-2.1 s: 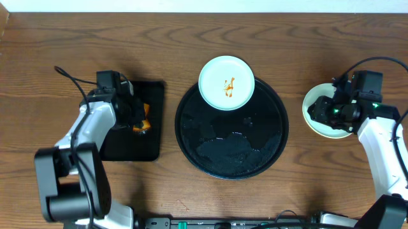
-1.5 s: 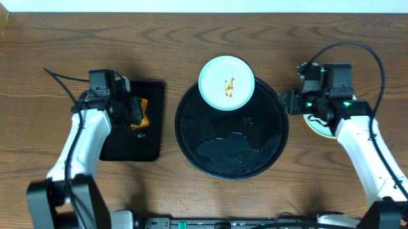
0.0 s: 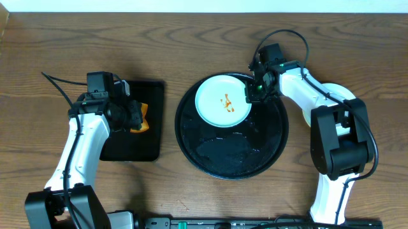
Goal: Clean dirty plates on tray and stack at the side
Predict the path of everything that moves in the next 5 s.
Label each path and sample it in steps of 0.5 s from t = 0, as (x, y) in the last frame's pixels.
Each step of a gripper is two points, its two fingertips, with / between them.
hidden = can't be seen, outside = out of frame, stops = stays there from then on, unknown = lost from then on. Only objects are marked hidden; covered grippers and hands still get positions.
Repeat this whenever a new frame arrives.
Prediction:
pale green plate with sauce stain: (223, 101) (227, 117) (225, 122) stops
orange and green sponge: (139, 118) (155, 113) (196, 111) (219, 118) (231, 123) (237, 125) (231, 123) (224, 120) (218, 119) (211, 119) (198, 116)
robot's left gripper: (136, 118)/(137, 118) (149, 113)/(150, 113) (195, 110)/(196, 110) (218, 118)/(219, 118) (233, 124)/(234, 124) (237, 127)/(238, 127) (210, 122)/(211, 122) (211, 119)/(212, 119) (229, 124)/(230, 124) (212, 123)/(213, 123) (196, 120)/(197, 120)
robot's right gripper: (249, 99)/(249, 99) (253, 117)/(253, 117) (250, 120)/(250, 120) (250, 120)/(250, 120) (250, 120)/(250, 120) (251, 121)/(251, 121) (251, 121)/(251, 121) (251, 121)/(251, 121) (251, 121)/(251, 121) (251, 121)/(251, 121) (248, 123)/(248, 123)

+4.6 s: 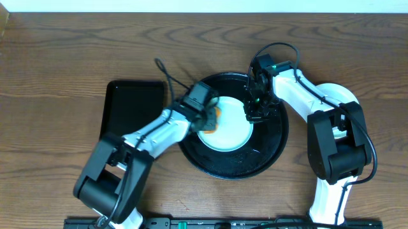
pale green plate with sauce stain: (225, 124) (224, 125) (227, 120) (237, 112) (245, 111) (245, 111) (245, 111) (241, 111) (240, 106) (244, 106) (248, 111)
orange and green sponge: (210, 120) (196, 115) (181, 113) (169, 113) (163, 112) stops
robot's left gripper: (207, 121)/(208, 121) (194, 119)/(195, 119) (182, 114)/(184, 114) (165, 113)/(166, 112) (158, 111)/(159, 111) stops
robot's right gripper: (251, 121)/(251, 121) (247, 123)/(247, 123) (252, 119)/(252, 119) (266, 98)/(266, 98) (271, 94)/(276, 93) (272, 101)/(282, 101) (268, 113)/(272, 114) (268, 113)/(268, 113) (265, 97)/(265, 97) (275, 87)/(275, 87) (266, 83)/(266, 83)

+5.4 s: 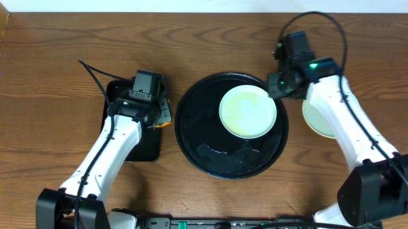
pale green plate with sauce stain: (248, 111) (248, 111) (248, 113) (247, 116) (244, 118) (248, 106) (254, 101) (251, 99) (256, 92) (267, 95) (291, 100)
robot's left gripper: (157, 113)/(159, 113) (157, 113)/(159, 113) (157, 113)/(159, 113) (157, 113)/(159, 113) (157, 113)/(159, 113) (157, 113)/(159, 113) (157, 113)/(159, 113) (157, 113)/(159, 113) (157, 113)/(159, 113) (156, 113)/(157, 112) (123, 108)/(124, 107)
robot's right gripper: (272, 88)/(285, 88) (275, 105)/(291, 109) (272, 122)/(279, 125) (270, 126)/(271, 127) (268, 126)/(268, 126) (278, 104)/(278, 104) (285, 97)/(285, 97) (269, 84)/(269, 84) (276, 80)/(276, 80) (291, 90)/(291, 90) (326, 97)/(326, 97)

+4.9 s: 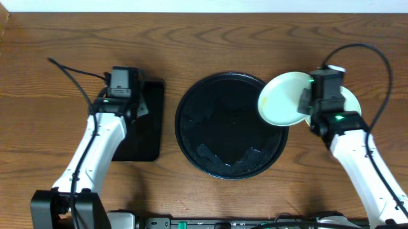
pale green plate with sauce stain: (288, 99) (300, 106) (300, 106) (300, 106) (301, 105) (310, 106) (325, 109) (332, 109) stops
robot's left gripper: (127, 107)/(129, 107) (131, 111)/(132, 111) (127, 113)/(140, 112) (123, 116)/(144, 113) (121, 116)/(144, 111) (128, 119)/(151, 115) (128, 119)/(151, 115) (127, 120)/(152, 115) (137, 128)/(163, 127) (132, 141)/(159, 139) (126, 135)/(155, 134)
robot's right gripper: (318, 95)/(318, 95) (359, 106)/(359, 106) (335, 105)/(335, 105) (327, 112)/(332, 115) (328, 116)/(333, 119) (326, 115)/(326, 115) (353, 118)/(353, 118) (338, 109)/(352, 120) (286, 111)/(315, 115) (290, 116)/(321, 119) (295, 128)/(328, 130)

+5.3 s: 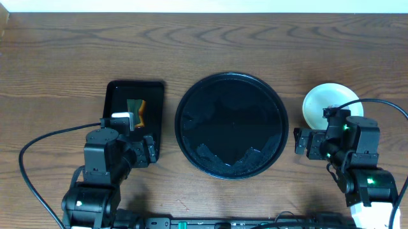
robot's left gripper: (126, 135)/(155, 134) (126, 135)/(155, 134) (126, 135)/(155, 135) (126, 136)/(155, 135) (126, 136)/(155, 135) (126, 135)/(155, 135) (126, 135)/(155, 135) (125, 137)/(155, 136) (121, 137)/(150, 135) (112, 129)/(141, 128) (113, 133)/(142, 131)
robot's right gripper: (295, 129)/(328, 131) (295, 130)/(328, 132) (297, 134)/(330, 135) (299, 127)/(334, 124) (295, 131)/(329, 129) stops

